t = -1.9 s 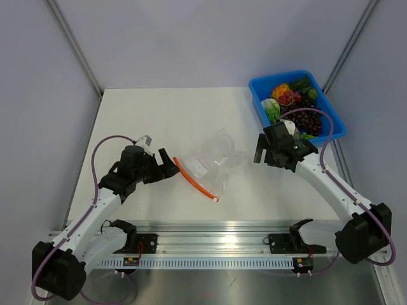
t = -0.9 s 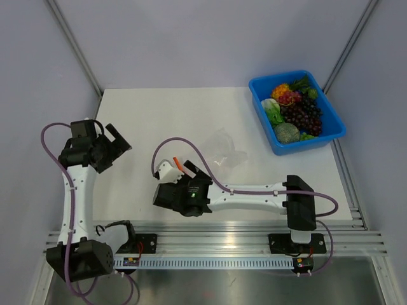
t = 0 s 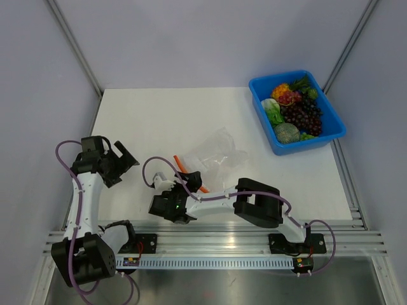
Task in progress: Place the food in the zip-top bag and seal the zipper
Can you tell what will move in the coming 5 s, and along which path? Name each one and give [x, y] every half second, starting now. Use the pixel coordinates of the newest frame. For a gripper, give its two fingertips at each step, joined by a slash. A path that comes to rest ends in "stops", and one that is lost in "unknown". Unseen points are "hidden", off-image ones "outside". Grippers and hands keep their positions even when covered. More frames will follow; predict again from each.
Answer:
clear zip-top bag with orange zipper: [212, 163] [217, 157] [210, 144] [207, 150] [205, 149] [203, 148] [200, 147] [194, 136] [182, 122] [180, 125] [189, 131]
blue plastic bin: [296, 112] [296, 112] [296, 112] [296, 112] [296, 112] [296, 112] [296, 112] [296, 112] [296, 112] [295, 114] [292, 121]
small light red grape bunch: [289, 98] [289, 98] [289, 98] [289, 98] [289, 98] [289, 98] [289, 98] hidden [292, 97] [291, 99] [289, 106]
dark purple grape bunch: [310, 109] [310, 109] [310, 109] [310, 109] [310, 109] [310, 109] [310, 109] [310, 109] [310, 109] [309, 110] [306, 119]
toy pineapple: [287, 89] [287, 89] [287, 89] [287, 89] [287, 89] [287, 89] [287, 89] [287, 89] [287, 89] [287, 91] [286, 98]
green and white lettuce: [272, 111] [272, 111] [272, 111] [272, 111] [272, 111] [272, 111] [272, 111] [272, 111] [272, 111] [270, 112] [266, 119]
green netted melon: [287, 133] [287, 133] [287, 133] [287, 133] [287, 133] [287, 133] [287, 133] [287, 133] [287, 133] [285, 134] [280, 143]
robot's left gripper: [121, 179]/[137, 163] [125, 177]/[141, 162] [144, 166]/[161, 157] [164, 147]/[179, 140] [174, 153]/[187, 147] [180, 147]/[180, 147] [181, 133]/[181, 133] [177, 130]/[178, 130] [166, 111]/[166, 111] [164, 118]/[164, 118] [171, 121]/[171, 121]
robot's right gripper: [189, 183]/[198, 172] [199, 169]/[199, 169] [211, 145]/[211, 145] [206, 145]/[206, 145] [203, 143]/[203, 143] [209, 139]/[209, 139] [226, 142]/[228, 143] [245, 121]/[261, 125] [265, 131]/[277, 133] [267, 135]/[272, 135] [262, 142]/[266, 143]

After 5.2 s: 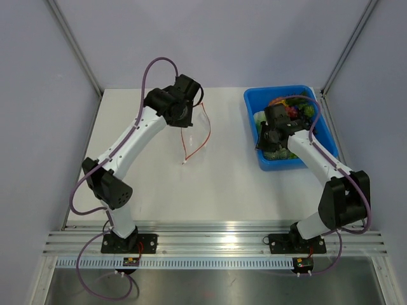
clear zip-top bag with orange zipper: [196, 134] [189, 125] [191, 124] [198, 127] [200, 128] [202, 128] [202, 126] [195, 120] [201, 119] [222, 125] [229, 127]
small light red grape bunch: [287, 112] [283, 113] [283, 114] [283, 114] [282, 114] [283, 114] [286, 115] [288, 118] [288, 120] [276, 115] [249, 108]
robot's left gripper: [182, 124]/[182, 124] [175, 116]/[176, 116] [163, 109]/[163, 109] [183, 115]/[183, 115] [184, 117]/[184, 117] [185, 118]/[185, 118] [190, 117]/[190, 117] [178, 105]/[178, 105] [189, 107]/[189, 107] [214, 117]/[214, 117] [220, 118]/[221, 118]
robot's right gripper: [257, 148]/[262, 149] [285, 114]/[296, 119] [283, 119]/[292, 123] [281, 117]/[286, 120] [284, 119]/[288, 121] [287, 118]/[287, 118] [294, 109]/[294, 109] [297, 104]/[297, 104] [300, 97]/[300, 97] [293, 88]/[293, 88] [254, 70]/[254, 70]

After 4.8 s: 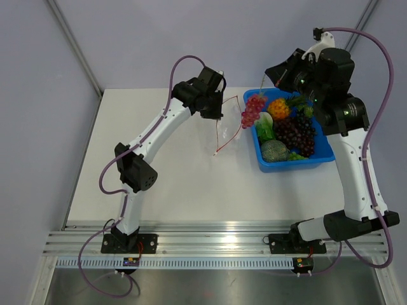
clear zip-top bag with orange zipper: [228, 126] [231, 128] [231, 130] [224, 129] [213, 127] stops
small light red grape bunch: [253, 110] [242, 106] [232, 131] [221, 139] [206, 137] [207, 139] [209, 138] stops
dark red grape bunch: [303, 144] [303, 144] [303, 144] [303, 144] [303, 144] [303, 144] [304, 144] [305, 144] [308, 143] [308, 136] [288, 124]
robot's left gripper: [220, 118]/[220, 118] [222, 118]/[222, 118] [223, 116]/[223, 116] [218, 115]/[218, 115] [209, 111]/[210, 111] [209, 113]/[209, 113] [208, 115]/[208, 115] stops
robot's right gripper: [268, 71]/[268, 71] [244, 78]/[244, 78] [232, 98]/[234, 99] [255, 92]/[267, 96] [284, 119]/[295, 125] [300, 130]/[309, 137] [305, 137]/[313, 144] [305, 141]/[312, 145] [309, 136]/[309, 136] [310, 125]/[310, 125] [290, 114]/[290, 114]

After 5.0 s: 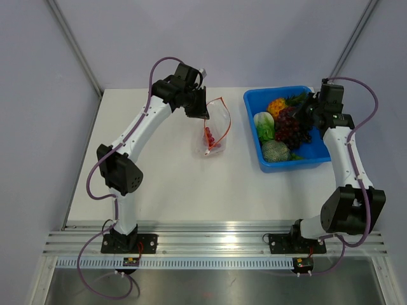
small light red grape bunch: [211, 139] [210, 138] [209, 138] [209, 139] [207, 142] [206, 143] [206, 144] [203, 146] stops
dark red grape bunch: [288, 125] [284, 113] [252, 106] [220, 113] [217, 121] [215, 131] [215, 135] [216, 140] stops
robot's right gripper: [291, 114]/[291, 114] [287, 104]/[287, 104] [255, 88]/[255, 88] [220, 105]/[220, 105] [215, 122]/[215, 122] [211, 129]/[211, 129] [214, 125]/[214, 125] [211, 129]/[220, 130] [271, 106]/[285, 111] [289, 125]/[302, 131] [285, 134]/[299, 138]

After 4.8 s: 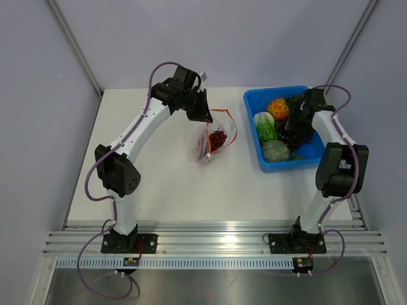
dark red grape bunch: [216, 140] [216, 140] [216, 140] [217, 140] [217, 140] [217, 140] [216, 140] [214, 140] [214, 140] [212, 144] [209, 148]
dark red grape bunch: [288, 133] [288, 133] [288, 132] [291, 123] [285, 112] [252, 114] [231, 121] [227, 129] [226, 130] [223, 127] [218, 128]
robot's right gripper: [286, 132]/[300, 136] [284, 134]/[299, 136] [289, 133]/[289, 133] [300, 121]/[300, 121] [297, 113]/[297, 113] [255, 108]/[255, 108] [235, 122]/[235, 122] [233, 128]/[233, 128] [232, 130]/[232, 130] [227, 121]/[227, 121] [221, 129]/[221, 129]

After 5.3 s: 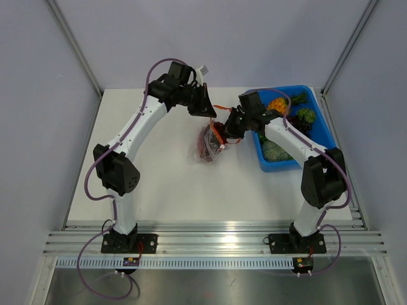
clear zip-top bag with orange zipper: [214, 135] [213, 135] [214, 137] [213, 137] [212, 136] [212, 129] [209, 121] [214, 129] [218, 135] stops
small light red grape bunch: [202, 147] [200, 148] [200, 149] [200, 149] [202, 149] [211, 143] [207, 135] [208, 143] [208, 149] stops
dark red grape bunch: [208, 147] [205, 147] [205, 147] [204, 147] [205, 147] [209, 140] [205, 132] [208, 140] [211, 146] stops
dark red grape bunch: [216, 134] [212, 138] [212, 139] [212, 140] [212, 139] [213, 132] [211, 125] [215, 132] [219, 137] stops
robot's left gripper: [216, 115]/[216, 115] [217, 117]/[217, 117] [215, 118]/[215, 118] [214, 119]/[214, 119] [211, 120]/[211, 120] [193, 115]/[193, 115] [198, 106]/[198, 106] [212, 121]/[212, 121] [215, 117]/[215, 117] stops
robot's right gripper: [218, 136]/[218, 136] [207, 136]/[211, 138] [217, 125]/[228, 127] [230, 134]/[247, 138] [232, 140]/[232, 140] [230, 124]/[230, 124] [223, 115]/[223, 115] [229, 120]/[241, 122] [280, 104]/[296, 110] [305, 120]/[319, 130] [296, 124]/[310, 133]

